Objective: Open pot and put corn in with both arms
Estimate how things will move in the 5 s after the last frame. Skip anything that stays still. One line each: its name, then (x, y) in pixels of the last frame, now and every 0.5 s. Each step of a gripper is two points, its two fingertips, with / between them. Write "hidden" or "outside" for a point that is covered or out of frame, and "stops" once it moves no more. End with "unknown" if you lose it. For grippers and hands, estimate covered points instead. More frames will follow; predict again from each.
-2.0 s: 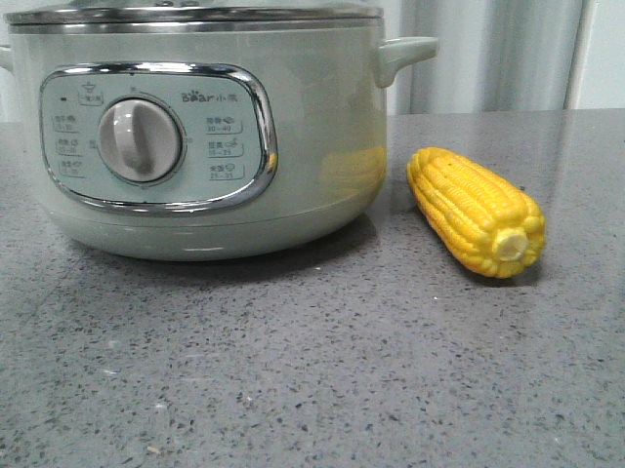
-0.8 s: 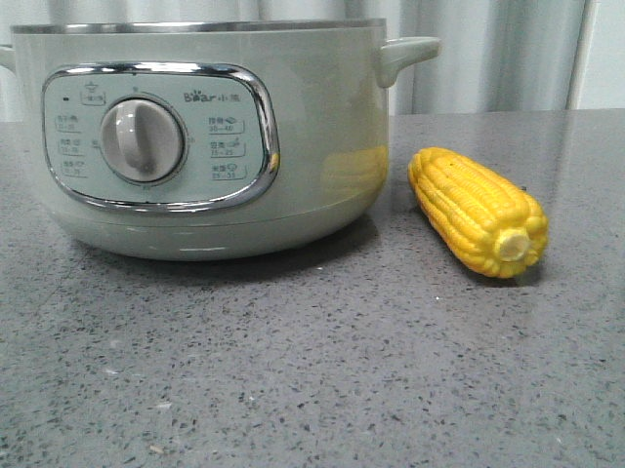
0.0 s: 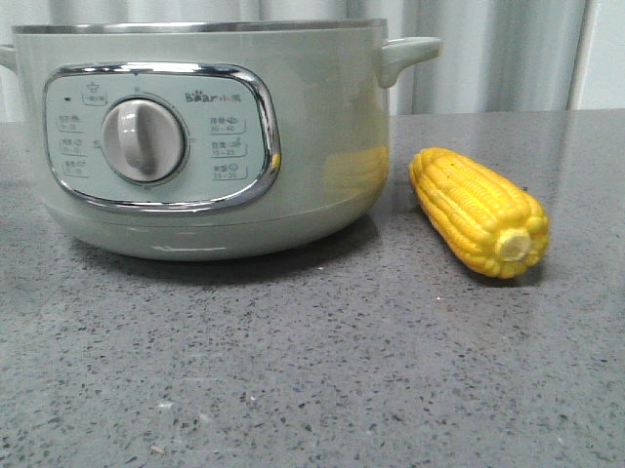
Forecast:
glass pot lid: hidden hidden (10, 183) (15, 200) (18, 212) stops
yellow corn cob: (478, 212) (478, 212) (478, 212) (478, 212) (478, 212) (478, 212) (478, 212) (478, 212) (478, 210) (526, 174) hidden
right gripper: outside outside outside outside outside outside outside outside (457, 209)/(542, 211) (518, 182)/(595, 179) outside

